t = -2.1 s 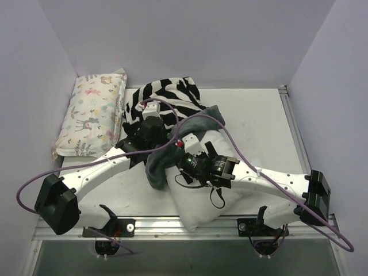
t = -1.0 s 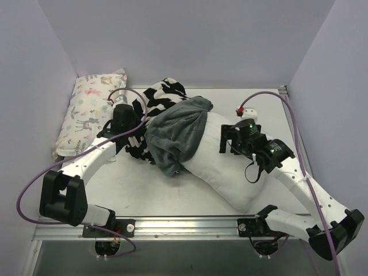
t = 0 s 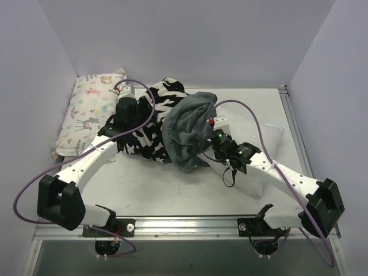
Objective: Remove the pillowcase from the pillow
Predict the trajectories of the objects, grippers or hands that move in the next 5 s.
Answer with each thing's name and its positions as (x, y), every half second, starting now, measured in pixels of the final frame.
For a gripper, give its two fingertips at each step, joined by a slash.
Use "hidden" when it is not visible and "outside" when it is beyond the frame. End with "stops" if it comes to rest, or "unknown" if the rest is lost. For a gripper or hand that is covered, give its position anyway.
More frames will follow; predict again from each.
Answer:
zebra pillowcase with gray lining: (168, 126) (175, 128) (177, 126) (167, 128) (163, 131) (170, 134) (170, 135) (172, 135) (174, 133) (173, 130) (171, 129)
white pillow: (227, 144) (231, 144) (236, 145) (232, 146) (231, 150) (235, 151) (235, 152) (238, 156) (240, 155) (236, 148) (237, 146)
robot's left gripper: (144, 117)/(156, 112) (138, 134)/(156, 129) (139, 133)/(139, 133) (100, 116)/(100, 116) (104, 118)/(104, 118) (127, 104)/(145, 99) (155, 138)/(163, 138) (163, 140)/(163, 140) (163, 141)/(164, 141) (155, 128)/(156, 128) (134, 124)/(135, 123)
robot's right gripper: (220, 149)/(220, 149) (224, 150)/(224, 150) (231, 146)/(231, 146) (244, 139)/(245, 139) (249, 144)/(249, 144) (251, 145)/(251, 145) (249, 146)/(250, 146) (220, 153)/(240, 147) (217, 153)/(218, 152) (219, 140)/(220, 140) (229, 138)/(230, 138)

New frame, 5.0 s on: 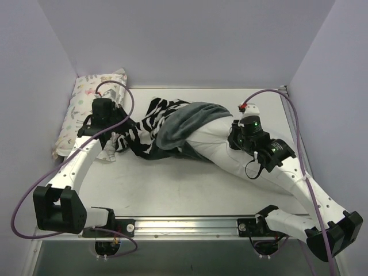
zebra pillowcase with gray lining: (171, 129) (181, 135) (184, 144) (180, 144) (159, 145) (155, 148) (160, 150) (159, 149) (148, 152) stops
white pillow: (237, 146) (257, 149) (249, 161) (244, 159) (227, 148) (231, 142) (244, 143) (256, 148) (259, 156) (233, 139) (223, 135)
robot's left gripper: (134, 124)/(135, 123) (132, 123)/(147, 117) (182, 119)/(199, 125) (197, 124)/(197, 125) (143, 111)/(143, 111) (132, 121)/(132, 121) (135, 122)/(135, 122) (128, 122)/(128, 122) (114, 120)/(114, 120) (138, 124)/(138, 124) (136, 137)/(148, 134)
robot's right gripper: (229, 138)/(230, 138) (246, 147)/(246, 147) (221, 175)/(221, 175) (216, 176)/(216, 176) (212, 171)/(213, 171) (225, 161)/(225, 162) (242, 151)/(243, 151) (252, 141)/(252, 141) (265, 136)/(266, 136) (239, 117)/(239, 117) (206, 119)/(213, 121)

